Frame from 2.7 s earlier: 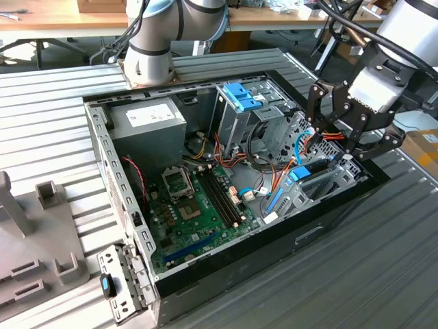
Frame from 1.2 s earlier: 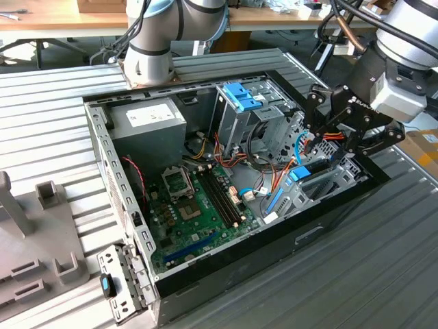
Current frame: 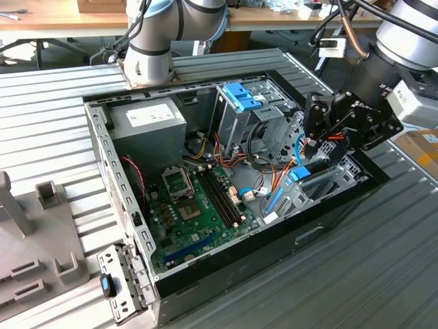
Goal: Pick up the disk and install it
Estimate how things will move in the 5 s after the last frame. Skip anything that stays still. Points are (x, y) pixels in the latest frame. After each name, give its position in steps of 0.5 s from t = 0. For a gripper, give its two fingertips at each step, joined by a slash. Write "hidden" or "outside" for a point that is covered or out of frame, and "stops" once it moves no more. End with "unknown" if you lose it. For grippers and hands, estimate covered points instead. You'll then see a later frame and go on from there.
gripper: (317, 155)/(341, 159) (317, 156)/(341, 159) (317, 157)/(340, 158) (318, 157)/(341, 158) (319, 154)/(341, 154) (318, 148)/(341, 149) (318, 148)/(341, 148) (319, 148)/(342, 148) (321, 147)/(344, 148) (325, 145)/(348, 147) (331, 143)/(353, 145)

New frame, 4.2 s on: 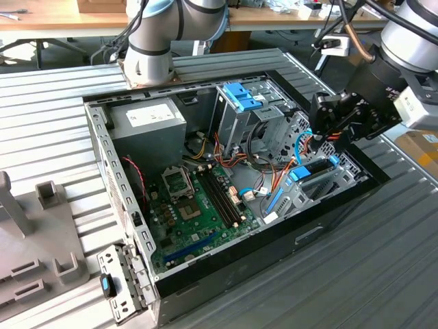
gripper: (323, 146)/(346, 148) (328, 145)/(351, 146) (333, 142)/(356, 144) (347, 138)/(368, 140) (351, 137)/(372, 139) (350, 139)/(371, 141) (350, 138)/(370, 140) stops

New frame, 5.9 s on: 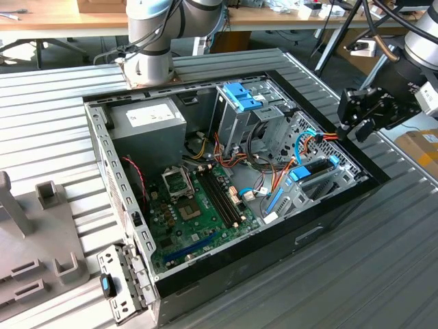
gripper: (350, 135)/(369, 137) (353, 136)/(366, 137) (352, 136)/(365, 137) (350, 138)/(363, 139) (351, 138)/(362, 139) (354, 139)/(359, 139) stops

